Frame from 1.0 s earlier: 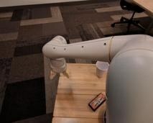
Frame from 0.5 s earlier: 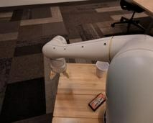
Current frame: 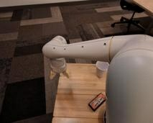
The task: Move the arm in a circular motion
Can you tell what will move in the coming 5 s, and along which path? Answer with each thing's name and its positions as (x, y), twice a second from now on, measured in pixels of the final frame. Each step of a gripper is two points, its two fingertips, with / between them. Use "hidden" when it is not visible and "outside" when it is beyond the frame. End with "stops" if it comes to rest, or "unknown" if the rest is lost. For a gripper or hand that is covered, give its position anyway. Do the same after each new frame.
robot's right gripper: (54, 81)/(68, 79) (54, 81)/(68, 79) (54, 81)/(68, 79) (54, 81)/(68, 80) (54, 81)/(68, 80) (54, 81)/(68, 79) (57, 73)/(71, 70) (71, 63)/(83, 60) (90, 60)/(102, 60) (107, 72)/(122, 75) (93, 94)/(111, 96)

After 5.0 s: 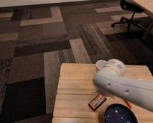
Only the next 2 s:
robot's right gripper: (93, 94)/(111, 96) (59, 92)/(75, 86) (59, 70)/(69, 61) (73, 58)/(83, 51) (89, 59)/(101, 54)

